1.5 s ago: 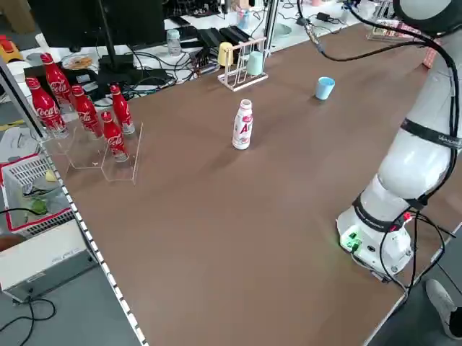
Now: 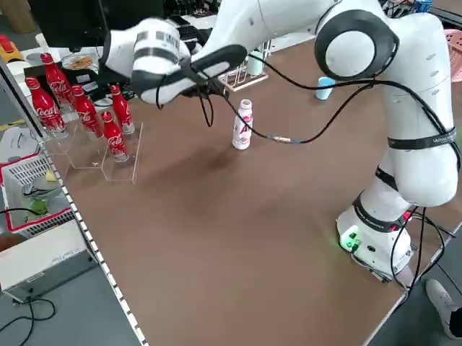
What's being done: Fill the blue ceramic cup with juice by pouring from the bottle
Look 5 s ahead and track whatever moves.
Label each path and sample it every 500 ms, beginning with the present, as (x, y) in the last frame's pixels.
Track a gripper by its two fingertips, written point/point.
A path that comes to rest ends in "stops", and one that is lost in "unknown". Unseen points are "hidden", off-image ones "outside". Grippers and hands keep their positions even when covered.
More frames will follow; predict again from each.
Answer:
white and pink drink bottle: (243, 125) (243, 125) (243, 125) (243, 125) (243, 125) (244, 125) (244, 124) (245, 119) (256, 106) (269, 92) (274, 87)
left gripper: (228, 92)/(216, 74) (234, 116)/(220, 98) (238, 129)/(224, 111) (241, 134)/(227, 117) (246, 135)/(231, 119) (252, 132)/(237, 119) (255, 129)/(241, 119) (252, 125)/(241, 116) (263, 112)/(252, 103) (276, 97)/(266, 89) (280, 93)/(270, 85)
right gripper: outside (359, 41)/(342, 32) (356, 51)/(339, 41) (351, 67)/(334, 55) (346, 76)/(330, 63) (342, 79)/(326, 67) (339, 83)/(323, 70) (339, 86)/(323, 73) (338, 90)/(323, 76) (336, 94)/(322, 80) (335, 95)/(321, 81)

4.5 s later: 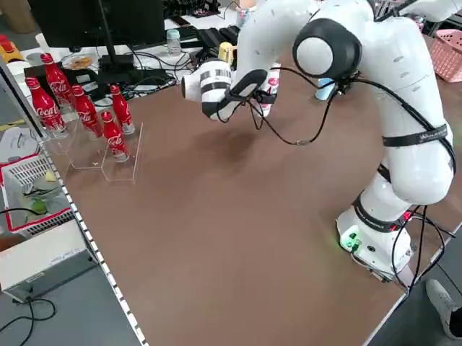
white and pink drink bottle: (269, 92) (274, 87) (278, 83) (282, 79) (285, 75) (287, 71) (297, 70) (304, 69) (309, 70) stops
left gripper: (276, 97)/(266, 89) (280, 93)/(270, 85) (285, 89)/(274, 80) (289, 84)/(279, 76) (293, 80)/(281, 72) (296, 75)/(284, 68) (305, 73)/(294, 66) (312, 73)/(301, 65) (316, 73)/(306, 65) stops

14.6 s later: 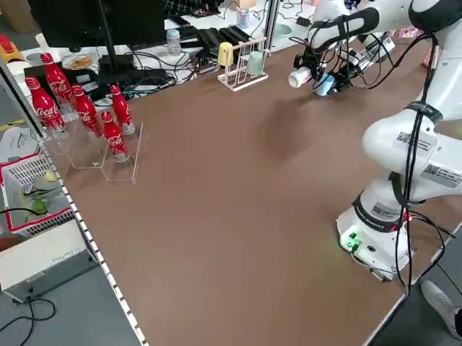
white and pink drink bottle: (309, 73) (307, 71) (305, 69) (301, 66) (287, 64) (265, 75) (247, 93) (228, 111) (227, 115) (226, 119) (226, 120)
left gripper: (316, 77)/(308, 66) (315, 75)/(306, 64) (314, 72)/(305, 61) (310, 69)/(301, 59) (297, 67)/(285, 58) (274, 79)/(262, 71) (256, 97)/(243, 89) (237, 115)/(224, 107) (236, 119)/(224, 111) (235, 122)/(223, 115) (236, 127)/(220, 114)
right gripper: (328, 92)/(321, 80) (329, 92)/(321, 80) (329, 92)/(321, 80) (329, 92)/(321, 80) (330, 92)/(321, 79) (333, 92)/(321, 76) (341, 79)/(328, 65) (349, 67)/(334, 53) (355, 51)/(342, 40) (360, 36)/(349, 26) (365, 14)/(354, 7)

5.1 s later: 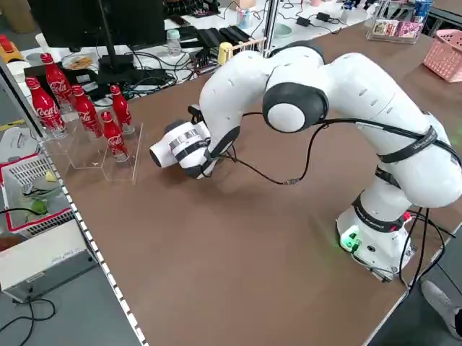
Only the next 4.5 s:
left gripper: (237, 128)/(219, 114) (234, 130)/(217, 116) (231, 132)/(214, 117) (229, 134)/(212, 119) (220, 130)/(203, 115) (211, 127)/(194, 110) (220, 92)/(201, 79) (232, 49)/(212, 40) (246, 42)/(225, 34) (260, 36)/(238, 29)

